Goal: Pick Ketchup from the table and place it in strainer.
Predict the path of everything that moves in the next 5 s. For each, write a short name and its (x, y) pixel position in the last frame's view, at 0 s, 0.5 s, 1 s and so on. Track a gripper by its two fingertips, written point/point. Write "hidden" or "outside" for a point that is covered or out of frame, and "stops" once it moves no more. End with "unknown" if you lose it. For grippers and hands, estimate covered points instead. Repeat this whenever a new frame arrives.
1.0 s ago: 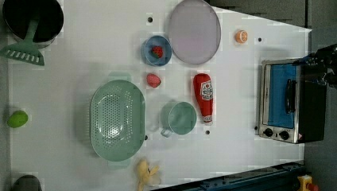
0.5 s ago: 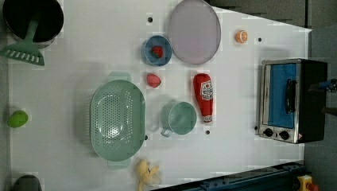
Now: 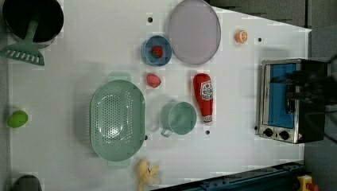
red plush ketchup bottle: (204, 95) (204, 95) (204, 95) (204, 95) (204, 92) (223, 89) (249, 86) (221, 96) (171, 113) (136, 119) (119, 118)
black robot gripper: (271, 80)/(286, 95) (226, 97)/(247, 98) (207, 99)/(227, 100) (198, 106)/(213, 105) (203, 100)/(212, 100) (220, 97)/(230, 98) (245, 96)/(256, 97) (216, 105)/(227, 106) (164, 122)/(176, 123) (129, 125)/(141, 126) (115, 125)/(126, 126)

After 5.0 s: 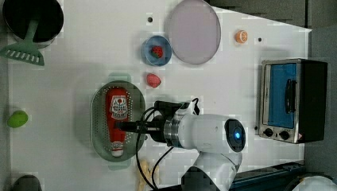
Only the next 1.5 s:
black robot gripper: (114, 125)/(125, 126) (170, 104)/(183, 113) (226, 83)/(242, 100) (292, 86)/(305, 110)

